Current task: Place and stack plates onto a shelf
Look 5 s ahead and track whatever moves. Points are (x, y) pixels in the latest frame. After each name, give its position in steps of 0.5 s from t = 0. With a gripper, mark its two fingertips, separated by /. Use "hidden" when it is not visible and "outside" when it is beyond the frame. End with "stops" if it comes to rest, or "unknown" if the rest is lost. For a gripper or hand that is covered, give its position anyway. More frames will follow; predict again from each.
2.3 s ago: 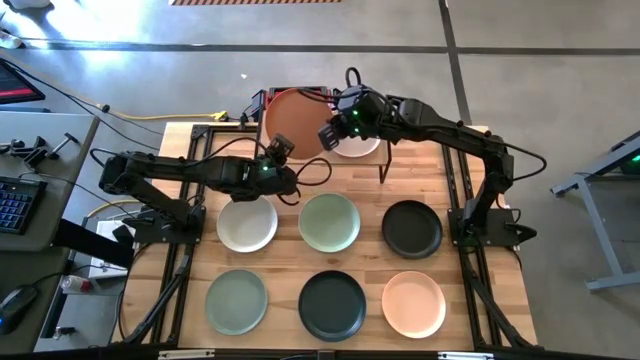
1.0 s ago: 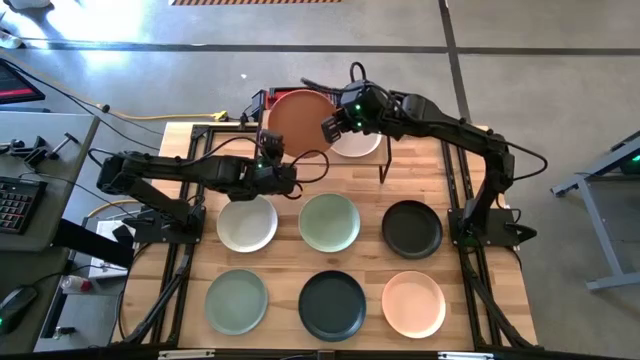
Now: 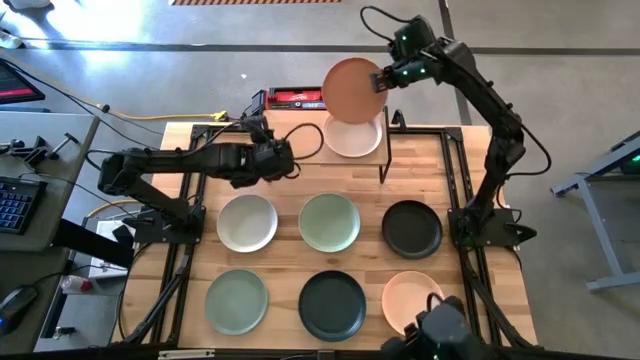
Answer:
terracotta plate: (354, 91) (353, 102) (352, 113) (351, 124) (352, 124) (353, 125) (354, 126) (355, 126) (353, 129) stops
robot's right gripper: (381, 82)/(381, 82) (376, 99)/(376, 99) (376, 109)/(376, 109) (374, 112)/(374, 112) (375, 112)/(375, 112) (375, 112)/(375, 112) (376, 112)/(376, 112) (376, 115)/(376, 115) (373, 116)/(377, 115) (377, 124)/(383, 122) (366, 143)/(371, 140)

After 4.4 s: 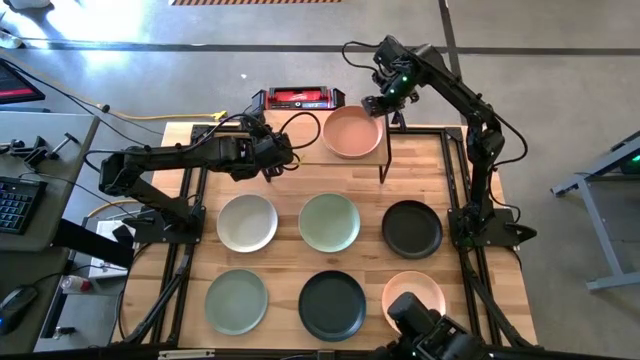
robot's left gripper: (272, 128)/(274, 136) (271, 128)/(274, 136) (271, 128)/(274, 136) (271, 128)/(274, 136) (269, 134)/(271, 142) (250, 162)/(254, 170) (243, 192)/(246, 200) (240, 210)/(244, 218) (238, 221)/(243, 228) (237, 226)/(242, 233) (247, 229)/(252, 236)
robot's right gripper: (375, 118)/(381, 116) (367, 141)/(372, 138) (362, 148)/(369, 145) (360, 154)/(366, 150) (357, 158)/(364, 155) (349, 190)/(355, 186) (350, 218)/(355, 212) (364, 251)/(367, 243) (388, 273)/(386, 265) (397, 284)/(394, 276) (400, 282)/(398, 274)

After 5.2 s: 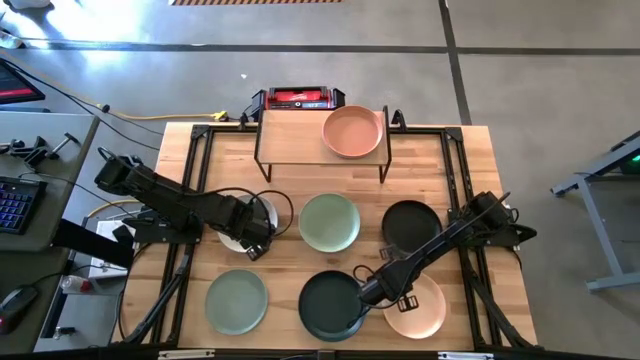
peach plate: (414, 305) (414, 309) (400, 294) (386, 280) (366, 234) (345, 181) (336, 126) (349, 96) (359, 103) (354, 118) (352, 124)
robot's left gripper: (247, 229)/(252, 236) (247, 229)/(252, 236) (247, 229)/(252, 236) (255, 232)/(260, 239) (256, 229)/(261, 236) (260, 216)/(264, 224) (262, 206)/(266, 214) (262, 199)/(266, 207) (249, 183)/(253, 191) (237, 167)/(243, 175) (235, 165)/(240, 172)
robot's right gripper: (401, 281)/(399, 276) (403, 279)/(403, 278) (403, 275)/(403, 275) (401, 255)/(401, 255) (389, 223)/(389, 223) (369, 177)/(369, 177) (364, 128)/(364, 128) (381, 96)/(381, 96) (386, 113)/(386, 113) (382, 123)/(382, 123) (379, 128)/(379, 128)

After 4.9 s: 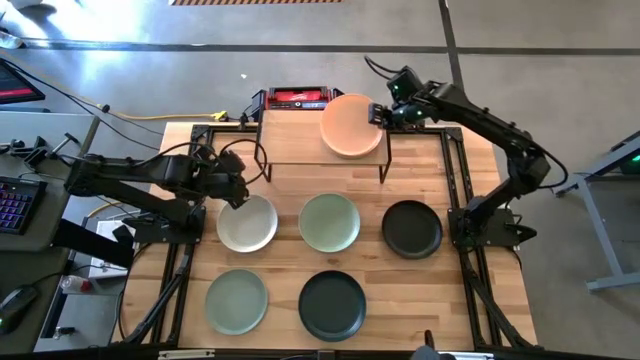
robot's left gripper: (235, 165)/(240, 172) (235, 165)/(240, 172) (235, 165)/(240, 172) (235, 165)/(241, 171) (235, 165)/(241, 171) (235, 165)/(241, 171) (235, 165)/(241, 171) (235, 165)/(241, 171) (237, 186)/(242, 193) (238, 219)/(240, 227) (249, 250)/(249, 258)
robot's right gripper: (379, 128)/(379, 128) (380, 126)/(381, 126) (378, 126)/(382, 127) (378, 134)/(382, 134) (376, 136)/(380, 136) (376, 142)/(379, 141) (373, 146)/(377, 145) (372, 137)/(376, 136) (356, 137)/(360, 136) (346, 163)/(349, 161) (344, 175)/(346, 173)

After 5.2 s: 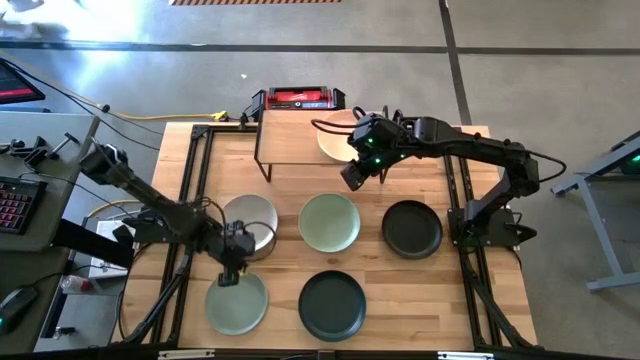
grey-green plate: (236, 302) (236, 302) (237, 302) (238, 302) (238, 298) (248, 271) (261, 239) (271, 203) (279, 179) (290, 171) (295, 170)
robot's left gripper: (249, 258)/(248, 266) (249, 264)/(248, 272) (247, 266)/(246, 275) (246, 271)/(246, 271) (242, 265)/(242, 265) (244, 238)/(244, 238) (253, 211)/(253, 211) (257, 172)/(257, 172) (259, 151)/(259, 151) (270, 145)/(270, 145) (275, 144)/(275, 144)
robot's right gripper: (344, 176)/(347, 173) (344, 176)/(347, 173) (344, 176)/(347, 173) (344, 176)/(347, 173) (344, 176)/(347, 173) (344, 176)/(347, 173) (344, 179)/(348, 176) (333, 176)/(340, 171) (313, 167)/(320, 160) (313, 163)/(320, 156) (316, 157)/(320, 153)

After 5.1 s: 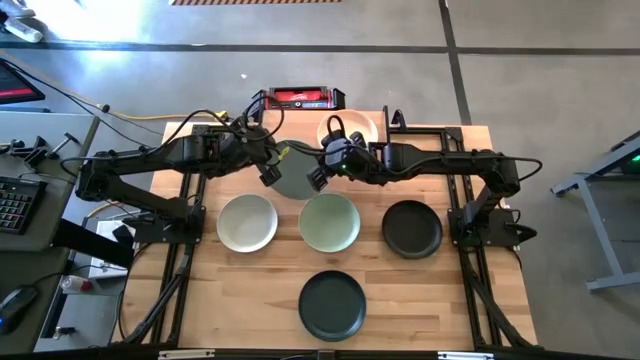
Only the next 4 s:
grey-green plate: (296, 170) (297, 174) (304, 164) (323, 138) (341, 124) (345, 126) (348, 128) stops
robot's left gripper: (275, 144)/(275, 144) (276, 146)/(277, 148) (281, 141)/(285, 150) (277, 125)/(282, 134) (276, 123)/(282, 132) (271, 115)/(277, 123) (268, 110)/(275, 118) stops
robot's right gripper: (316, 156)/(319, 153) (318, 155)/(318, 155) (323, 151)/(323, 151) (349, 117)/(349, 117) (366, 109)/(366, 109) (364, 115)/(364, 115) (368, 113)/(368, 113) stops

